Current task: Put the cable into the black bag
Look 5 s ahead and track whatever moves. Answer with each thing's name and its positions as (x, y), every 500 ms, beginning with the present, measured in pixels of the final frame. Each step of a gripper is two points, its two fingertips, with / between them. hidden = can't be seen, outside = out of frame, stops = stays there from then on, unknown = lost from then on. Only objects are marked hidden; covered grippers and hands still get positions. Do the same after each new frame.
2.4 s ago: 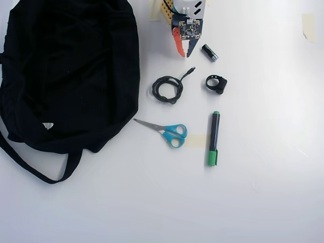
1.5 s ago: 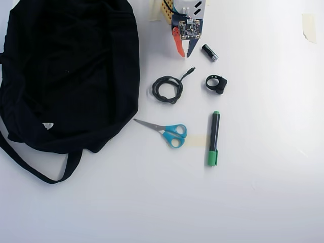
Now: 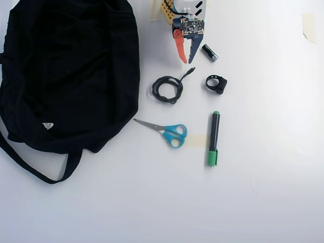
gripper: (189, 67)/(189, 67) (208, 84)/(208, 84) (212, 111)/(212, 111) (209, 151)/(208, 151) (208, 151)/(208, 151) (225, 150)/(225, 150) (211, 131)/(211, 131) (201, 103)/(201, 103) (198, 97)/(198, 97) (181, 93)/(181, 93) (178, 96)/(172, 89)

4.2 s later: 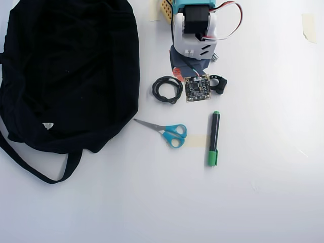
coiled black cable: (170, 88) (170, 88) (170, 88) (170, 88) (170, 88) (168, 87) (168, 87) (168, 86) (172, 83) (177, 80) (170, 76)
gripper: (190, 96)/(190, 96) (179, 93)/(179, 93) (178, 98)/(169, 87) (192, 96)/(181, 84) (194, 94)/(183, 83) (187, 98)/(177, 88) (187, 101)/(177, 91) (187, 102)/(185, 100) (189, 103)/(188, 102) (194, 97)/(193, 96) (187, 94)/(187, 93)

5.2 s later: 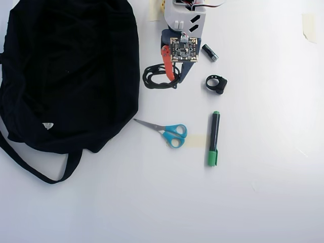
coiled black cable: (164, 75) (154, 71) (96, 39) (84, 52) (73, 61) stops
gripper: (180, 95)/(179, 94) (165, 94)/(165, 94) (95, 66)/(95, 65) (52, 56)/(52, 55) (88, 71)/(93, 62) (176, 64)/(176, 64) (190, 63)/(190, 63) (186, 63)/(186, 63) stops

